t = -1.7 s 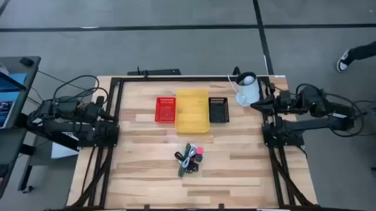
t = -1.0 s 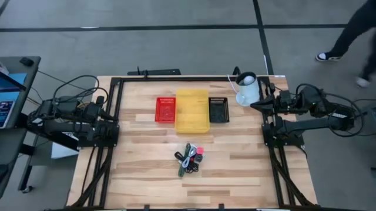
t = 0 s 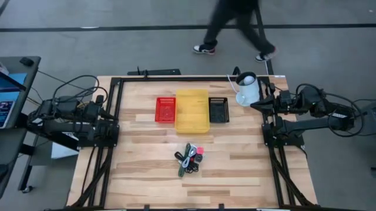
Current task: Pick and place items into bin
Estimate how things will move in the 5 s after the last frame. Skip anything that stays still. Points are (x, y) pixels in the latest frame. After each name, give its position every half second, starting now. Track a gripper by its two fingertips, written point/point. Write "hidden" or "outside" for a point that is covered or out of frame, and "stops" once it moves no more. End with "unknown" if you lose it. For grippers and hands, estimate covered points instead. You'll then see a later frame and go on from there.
robot's left gripper: (119, 119)/(119, 122) (119, 115)/(119, 118) (121, 106)/(121, 108) (135, 100)/(135, 103) (154, 101)/(155, 106) (164, 110)/(164, 117) (173, 120)/(171, 126) (180, 130)/(176, 135) (180, 138)/(175, 143) (180, 143)/(175, 146) (183, 145)/(177, 148)

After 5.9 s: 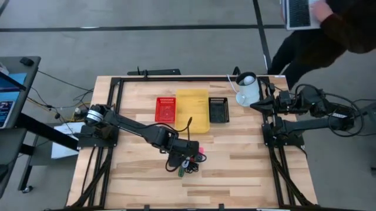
robot's left gripper: (189, 151)/(183, 151) (192, 154)/(186, 153) (192, 155)/(186, 154) (192, 156)/(186, 155) (191, 157)/(185, 156) (191, 157)/(185, 156) (192, 157)/(186, 156) (191, 155)/(187, 154) (189, 153)/(188, 153) (192, 147)/(192, 147) (193, 115)/(193, 115)

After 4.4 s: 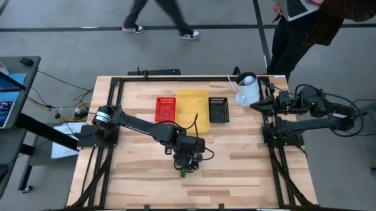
robot's left gripper: (191, 150)/(190, 150) (193, 123)/(193, 123) (188, 96)/(188, 97) (192, 93)/(190, 95) (188, 94)/(186, 98) (183, 116)/(181, 120) (176, 139)/(173, 142) (176, 146)/(172, 151) (188, 151)/(184, 157) (188, 157)/(184, 163) (189, 158)/(185, 164)

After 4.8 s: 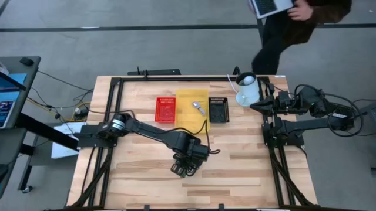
robot's left gripper: (188, 158)/(185, 164) (191, 159)/(187, 165) (191, 160)/(188, 166) (192, 159)/(188, 165) (192, 161)/(189, 168) (191, 163)/(190, 166) (190, 163)/(190, 163) (187, 162)/(187, 162) (187, 162)/(187, 162) (190, 156)/(190, 156) (196, 133)/(196, 133)

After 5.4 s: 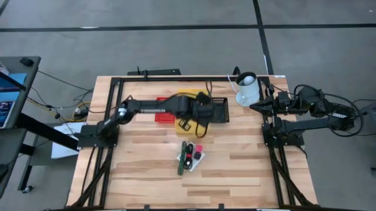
robot's left gripper: (197, 111)/(197, 111) (197, 99)/(197, 100) (197, 99)/(196, 101) (185, 116)/(184, 119) (184, 126)/(184, 129) (161, 100)/(162, 104) (162, 124)/(163, 127) (171, 145)/(171, 149) (175, 151)/(176, 154) (178, 147)/(179, 150) (178, 144)/(181, 148)

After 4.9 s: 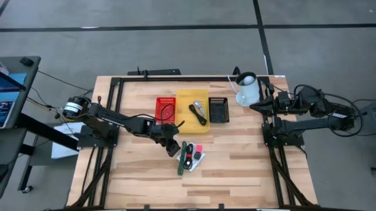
green coiled cable: (182, 158) (182, 158) (182, 158) (182, 159) (182, 159) (181, 159) (180, 159) (178, 158) (177, 155) (179, 140) (184, 114)
pink charger plug: (199, 149) (199, 149) (199, 149) (199, 149) (199, 149) (200, 148) (203, 147) (209, 143) (215, 141) stops
black charger plug: (197, 155) (197, 155) (197, 155) (197, 155) (197, 155) (197, 155) (199, 158) (203, 164) (206, 170) stops
robot's left gripper: (178, 145)/(180, 148) (178, 141)/(182, 145) (178, 140)/(182, 143) (180, 143)/(184, 147) (183, 149)/(187, 153) (183, 150)/(187, 154) (184, 151)/(186, 153) (184, 152)/(185, 152) (184, 151)/(185, 152) (184, 134)/(185, 135) (190, 102)/(191, 102)

